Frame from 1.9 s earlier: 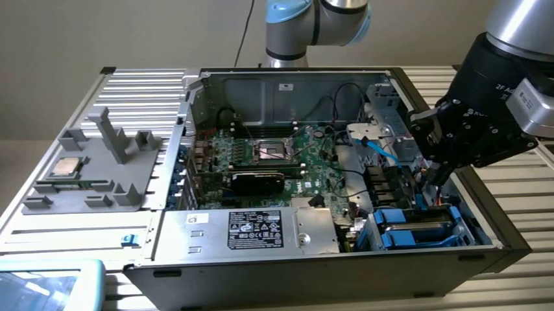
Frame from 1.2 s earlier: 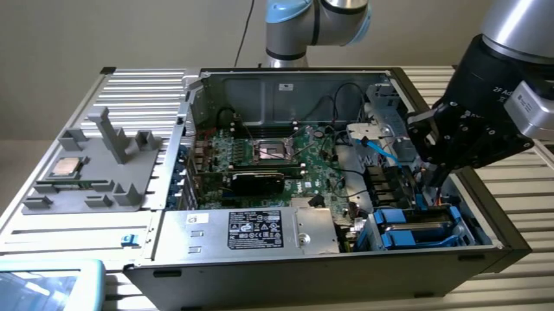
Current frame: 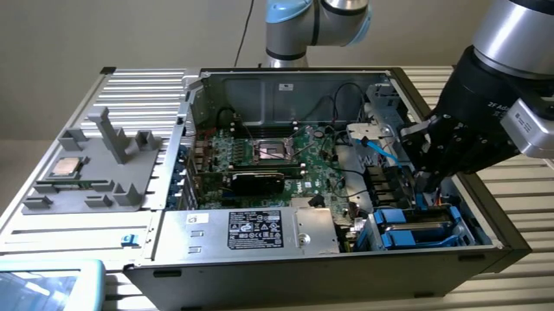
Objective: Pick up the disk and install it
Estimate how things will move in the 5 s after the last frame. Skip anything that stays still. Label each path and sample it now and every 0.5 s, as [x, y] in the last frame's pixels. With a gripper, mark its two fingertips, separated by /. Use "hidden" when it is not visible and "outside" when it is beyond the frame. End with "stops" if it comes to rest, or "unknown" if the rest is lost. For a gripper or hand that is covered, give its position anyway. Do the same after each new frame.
gripper: [426, 185]/[426, 185] [426, 190]/[426, 190] [427, 193]/[427, 193] [425, 195]/[426, 195] [425, 198]/[425, 198] [424, 200]/[424, 200] [424, 202]/[424, 202] [423, 203]/[423, 203] [422, 204]/[423, 204] [424, 202]/[424, 202] [429, 200]/[429, 200]

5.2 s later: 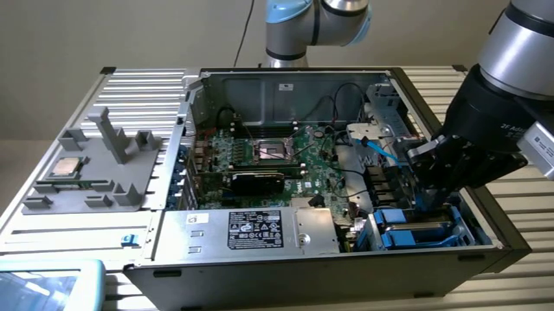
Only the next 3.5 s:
gripper: [432, 200]/[432, 200] [435, 200]/[435, 200] [433, 202]/[434, 202] [433, 204]/[433, 203] [432, 204]/[432, 204] [435, 199]/[436, 199] [442, 187]/[443, 187] [445, 172]/[445, 172]

